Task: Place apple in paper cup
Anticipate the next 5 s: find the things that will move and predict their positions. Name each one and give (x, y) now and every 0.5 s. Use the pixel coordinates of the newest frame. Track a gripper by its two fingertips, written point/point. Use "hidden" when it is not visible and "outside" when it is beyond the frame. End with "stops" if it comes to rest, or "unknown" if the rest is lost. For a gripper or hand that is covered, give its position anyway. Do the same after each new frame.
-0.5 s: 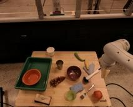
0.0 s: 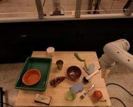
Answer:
robot's right gripper: (104, 78)/(100, 63) (104, 78)/(100, 63) (104, 78)/(100, 63) (103, 82)/(100, 66) (103, 86)/(98, 70) (101, 89)/(96, 72) (100, 92)/(95, 76) (96, 95)/(90, 78) (90, 96)/(84, 80) (94, 98)/(88, 82) (97, 101)/(91, 84)

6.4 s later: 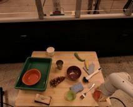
red apple: (98, 95) (98, 94) (97, 90) (95, 85) (93, 80) (91, 75) (89, 71) (87, 68) (84, 66) (81, 64) (78, 62)
robot's right gripper: (100, 101)/(97, 93) (99, 96)/(99, 95) (99, 93)/(99, 92) (99, 85)/(98, 84) (97, 80)/(97, 79) (94, 74)/(94, 73) (88, 71)/(88, 70) (85, 68)/(84, 67) (81, 65)/(81, 64) (78, 61)/(78, 61) (75, 58)/(75, 57)

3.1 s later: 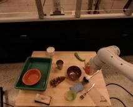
red apple: (89, 70) (86, 68) (83, 66) (81, 64) (78, 62) (75, 60) (72, 58) (70, 56) (67, 54) (64, 52) (62, 50)
robot's right gripper: (88, 70)/(87, 69) (84, 67)/(84, 66) (80, 64)/(80, 63) (78, 61)/(78, 60) (75, 57)/(75, 57) (71, 55)/(71, 54) (69, 53)/(68, 52) (66, 52)/(66, 51) (64, 51)/(63, 50) (62, 50)/(61, 49) (60, 49)/(60, 48)

